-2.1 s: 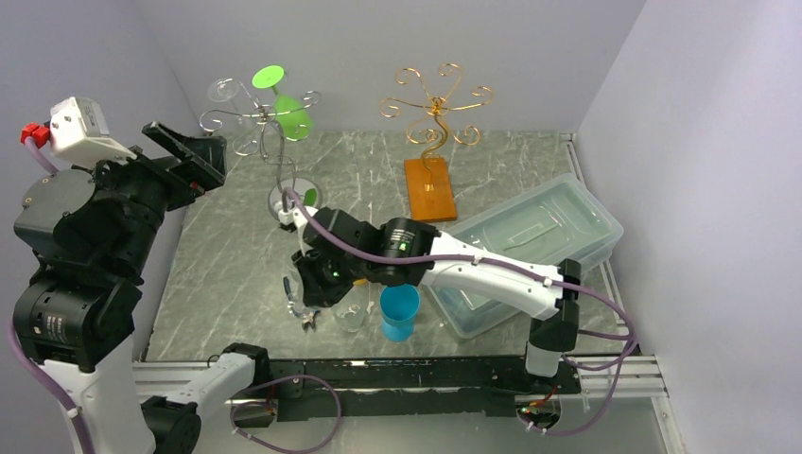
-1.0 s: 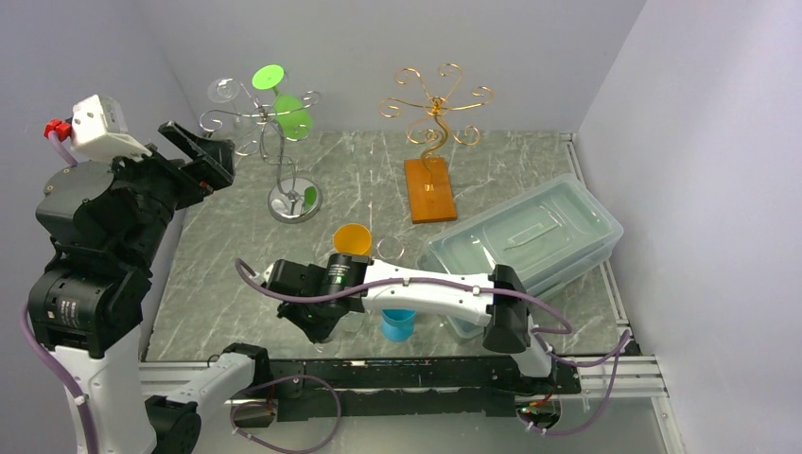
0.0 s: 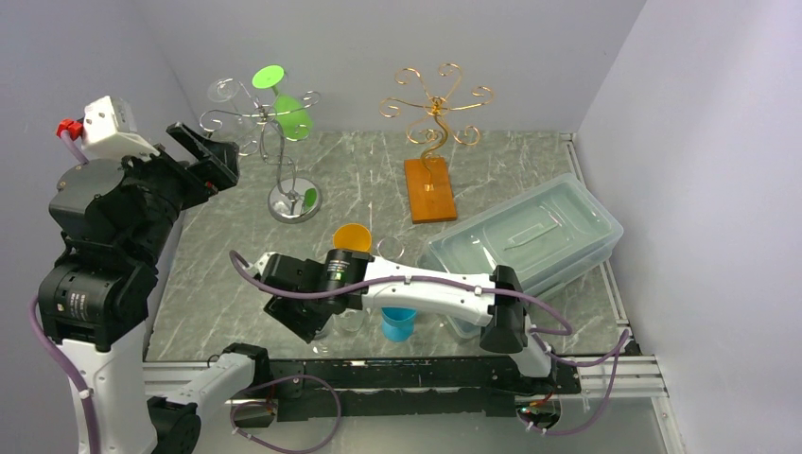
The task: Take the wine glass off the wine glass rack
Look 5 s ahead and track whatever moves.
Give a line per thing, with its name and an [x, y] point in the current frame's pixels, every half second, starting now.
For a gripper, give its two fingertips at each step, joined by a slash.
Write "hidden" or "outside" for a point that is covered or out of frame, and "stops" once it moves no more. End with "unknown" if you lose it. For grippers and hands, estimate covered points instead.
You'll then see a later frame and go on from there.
robot's left gripper: [190, 161]/[235, 143] [187, 158]/[232, 139] [190, 116]/[237, 96] [182, 94]/[223, 74] [195, 99]/[233, 82] [203, 100]/[239, 83] [212, 99]/[242, 85] [213, 95]/[239, 83] [202, 84]/[229, 71] [205, 77]/[231, 64] [214, 78]/[239, 65]
robot's right gripper: [302, 335]/[315, 318] [296, 340]/[320, 308] [324, 274]/[357, 245] [365, 257]/[399, 235] [377, 253]/[411, 232] stops

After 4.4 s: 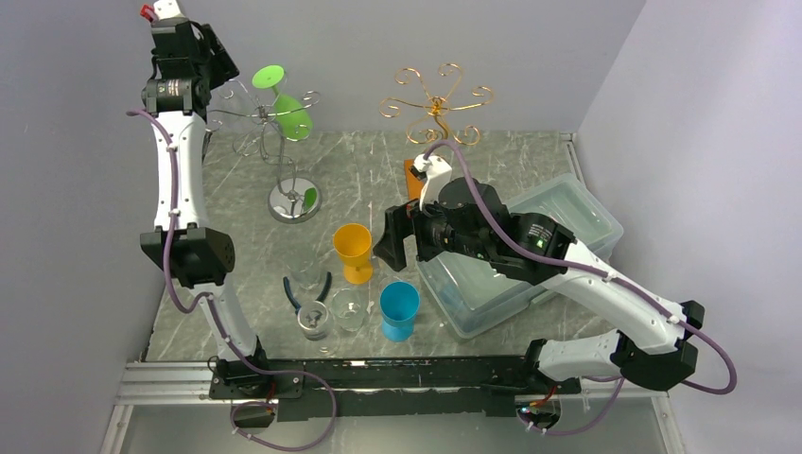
clear wine glass: [248, 115] [252, 116] [255, 117] [258, 118] [256, 119] [255, 121] [247, 114] [220, 122] [199, 128] [207, 145] [252, 180]
green plastic wine glass: [286, 107] [286, 107] [286, 107] [286, 107] [286, 107] [286, 107] [280, 105] [273, 106] stops
robot's left gripper: [201, 77]/[228, 64] [212, 78]/[238, 65] [216, 77]/[242, 65] [223, 78]/[249, 67] [217, 81]/[243, 68] [208, 90]/[236, 76] [188, 92]/[218, 78] [176, 94]/[208, 80] [158, 97]/[192, 82] [152, 121]/[187, 105] [200, 165]/[231, 149]
robot's right gripper: [376, 248]/[411, 229] [375, 247]/[411, 228] [376, 247]/[411, 228] [375, 246]/[410, 227] [375, 248]/[410, 229] [374, 250]/[409, 231] [372, 250]/[406, 231] [365, 251]/[399, 231] [364, 250]/[397, 231] [357, 243]/[389, 224] [339, 225]/[370, 207]

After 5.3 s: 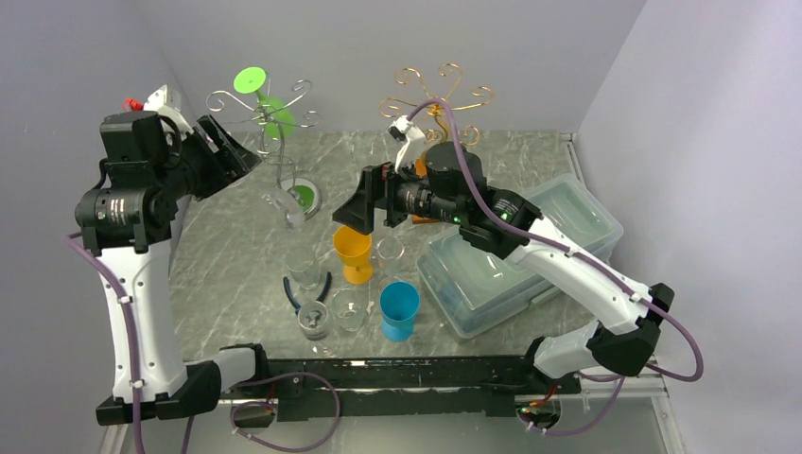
clear wine glass: [279, 198] [323, 182] [360, 169] [373, 167] [380, 166] [391, 170] [404, 181] [404, 210] [415, 255] [434, 290] [440, 317]
robot's left gripper: [231, 174]/[257, 158] [283, 162]/[297, 143] [314, 141]/[320, 121] [329, 141]/[331, 119] [337, 138]/[334, 115] [341, 151]/[341, 123] [324, 161]/[338, 139] [296, 165]/[322, 149] [286, 163]/[315, 149] stops
robot's right gripper: [335, 214]/[364, 200] [362, 212]/[389, 207] [386, 195]/[405, 198] [394, 181]/[405, 185] [397, 177]/[399, 178] [398, 175]/[398, 175] [420, 186]/[420, 186] [406, 212]/[407, 212] [422, 259]/[422, 259] [433, 309]/[434, 308] [442, 340]/[443, 340]

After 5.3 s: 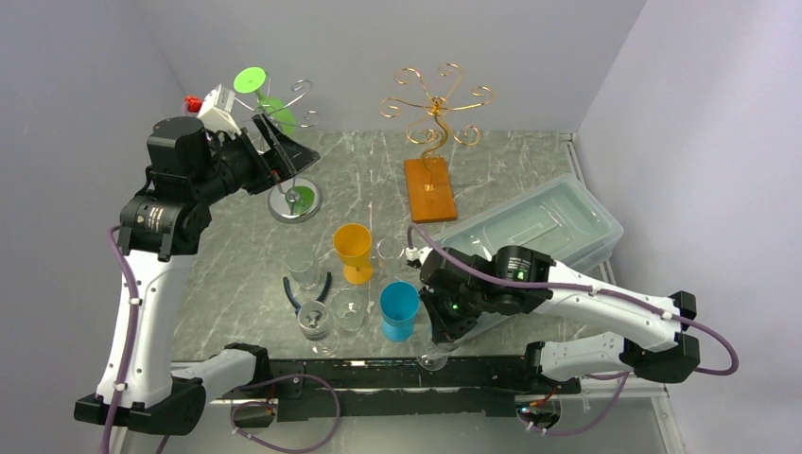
robot's left gripper: [288, 168]/[317, 155] [288, 172]/[317, 158] [289, 174]/[318, 160] [289, 174]/[318, 161] [289, 174]/[318, 161] [290, 175]/[319, 161] [290, 176]/[319, 162] [290, 176]/[319, 162] [280, 165]/[312, 152] [232, 100]/[276, 86] [207, 68]/[247, 55]
robot's right gripper: [438, 338]/[439, 337] [425, 333]/[426, 332] [424, 330]/[425, 329] [429, 325]/[430, 324] [438, 316]/[439, 316] [435, 318]/[437, 317] [427, 320]/[440, 312] [422, 315]/[445, 302] [414, 297]/[451, 277] [399, 248]/[436, 230] [394, 248]/[431, 231]

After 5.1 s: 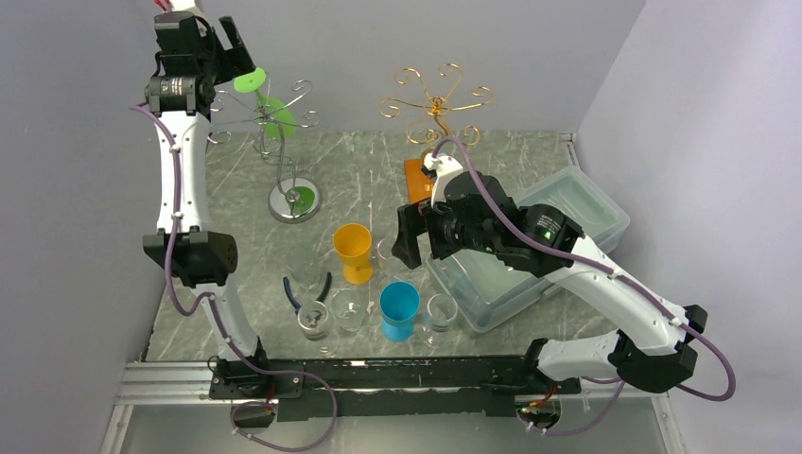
robot's left gripper: [209, 69]/[247, 57] [222, 77]/[258, 66] [229, 78]/[263, 68] [231, 78]/[263, 68] [233, 78]/[265, 68] [237, 78]/[268, 68] [233, 80]/[266, 69] [235, 80]/[265, 71] [238, 78]/[264, 70] [234, 82]/[267, 71] [230, 81]/[266, 71]

